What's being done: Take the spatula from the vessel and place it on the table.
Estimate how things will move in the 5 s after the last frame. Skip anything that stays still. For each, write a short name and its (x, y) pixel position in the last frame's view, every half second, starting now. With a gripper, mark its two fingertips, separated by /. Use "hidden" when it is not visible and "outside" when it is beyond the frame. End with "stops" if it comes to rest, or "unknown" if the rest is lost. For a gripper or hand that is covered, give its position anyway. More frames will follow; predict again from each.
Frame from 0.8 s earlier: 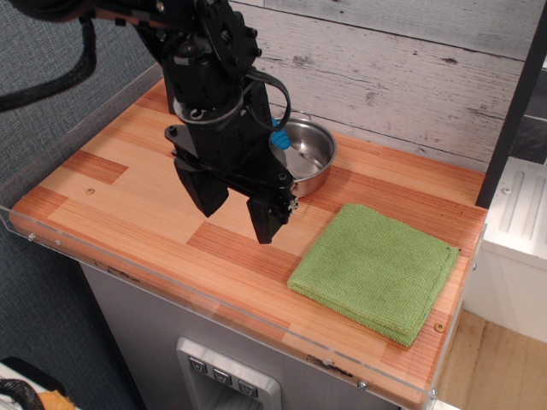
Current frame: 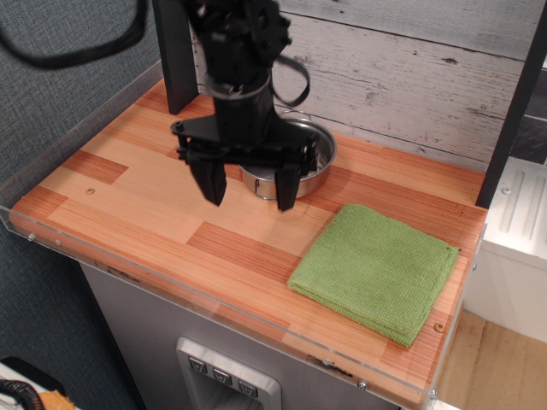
spoon with blue handle: (273, 137) (273, 137) (273, 137) (273, 137) (273, 137) (273, 137) (271, 137) (267, 114) (245, 101) (209, 111) (155, 127)
black robot gripper: (216, 205)/(285, 210) (243, 159)/(307, 148) (254, 153)/(307, 133) (261, 157)/(307, 133) (266, 164)/(310, 139) (268, 172)/(307, 150) (276, 169)/(297, 155) (270, 145)/(293, 133) (237, 129)/(265, 122) (193, 132)/(224, 134) (139, 146)/(163, 152)

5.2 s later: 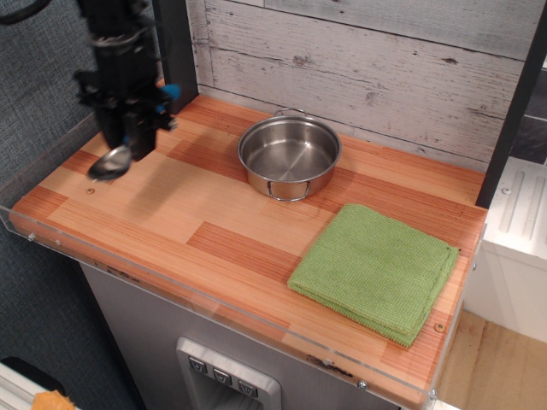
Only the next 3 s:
spoon with blue handle: (133, 133) (130, 167) (130, 171) stops
black robot gripper: (117, 152)/(139, 160) (114, 183)/(135, 190) (114, 182)/(137, 190) (102, 175)/(145, 188) (92, 155)/(144, 167) (110, 128)/(167, 135) (135, 107)/(191, 114)

